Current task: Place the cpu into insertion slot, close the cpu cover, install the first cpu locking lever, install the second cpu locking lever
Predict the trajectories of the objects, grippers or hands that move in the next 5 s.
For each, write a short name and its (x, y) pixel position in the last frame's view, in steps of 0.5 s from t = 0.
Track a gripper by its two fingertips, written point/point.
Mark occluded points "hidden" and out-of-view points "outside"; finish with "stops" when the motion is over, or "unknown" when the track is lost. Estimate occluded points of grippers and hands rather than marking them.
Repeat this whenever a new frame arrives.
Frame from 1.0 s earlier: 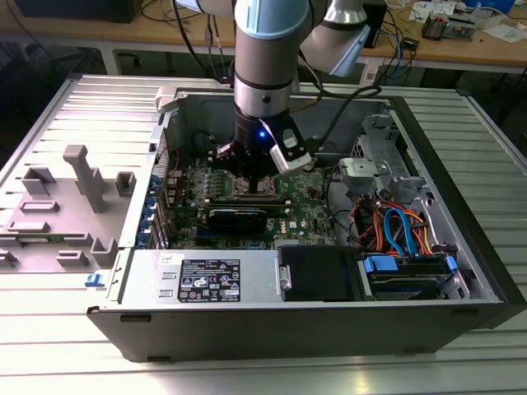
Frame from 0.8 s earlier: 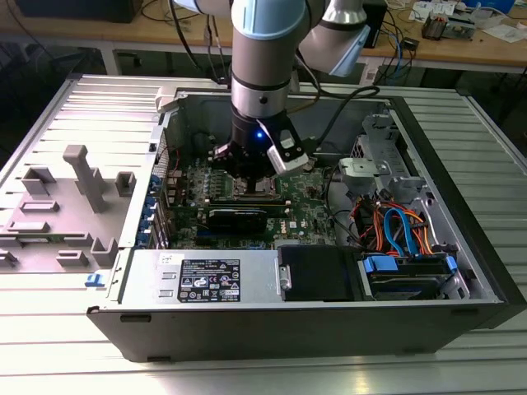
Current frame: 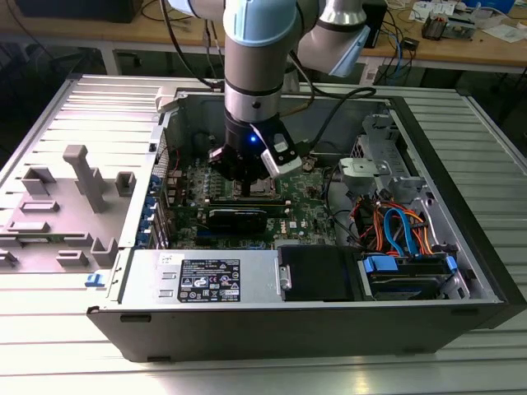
gripper: (246, 192)/(245, 192) (242, 194)/(241, 194) (241, 195)/(241, 195) (241, 195)/(241, 195) (241, 195)/(240, 195) (241, 195)/(240, 195) (240, 195)/(240, 195) (238, 195)/(238, 195) (237, 196)/(237, 196) stops

